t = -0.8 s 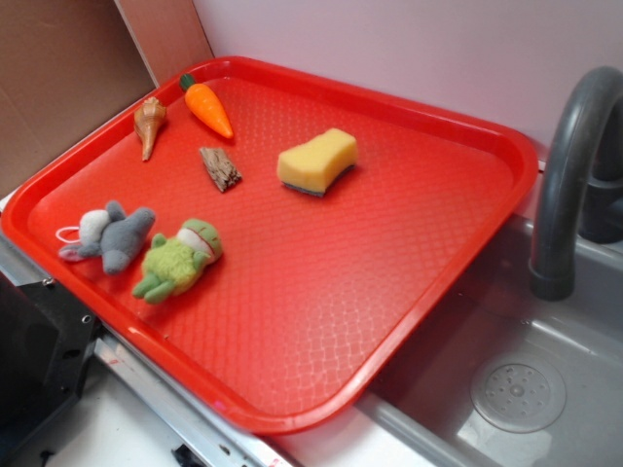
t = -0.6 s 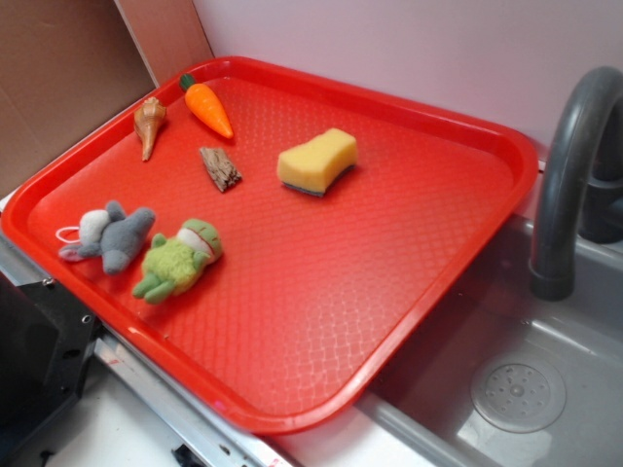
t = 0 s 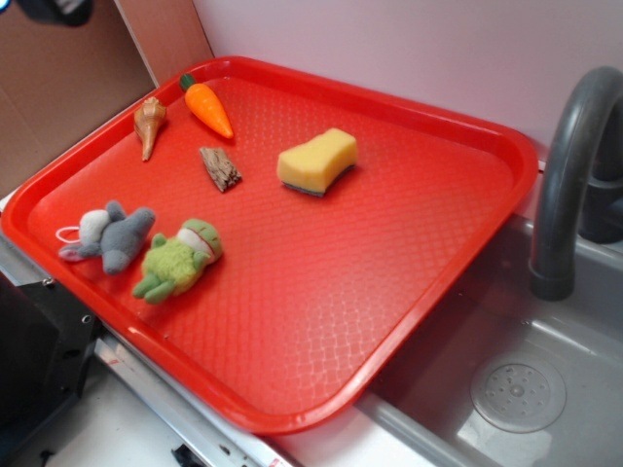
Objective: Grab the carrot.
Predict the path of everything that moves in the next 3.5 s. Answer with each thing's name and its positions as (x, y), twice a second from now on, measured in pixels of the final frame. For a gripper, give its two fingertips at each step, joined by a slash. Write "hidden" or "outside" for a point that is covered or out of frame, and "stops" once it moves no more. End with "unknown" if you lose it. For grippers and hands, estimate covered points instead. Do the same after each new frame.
orange toy carrot: (206, 106) (206, 106) (206, 106) (208, 105) (219, 100) (228, 97) (232, 86) (200, 58)
robot's right gripper: outside/(73, 8) (113, 25)/(192, 18) (166, 55)/(236, 44) (193, 90)/(254, 75) (224, 113)/(279, 97) (229, 112)/(267, 104) (226, 99)/(261, 108) (188, 62)/(205, 89)

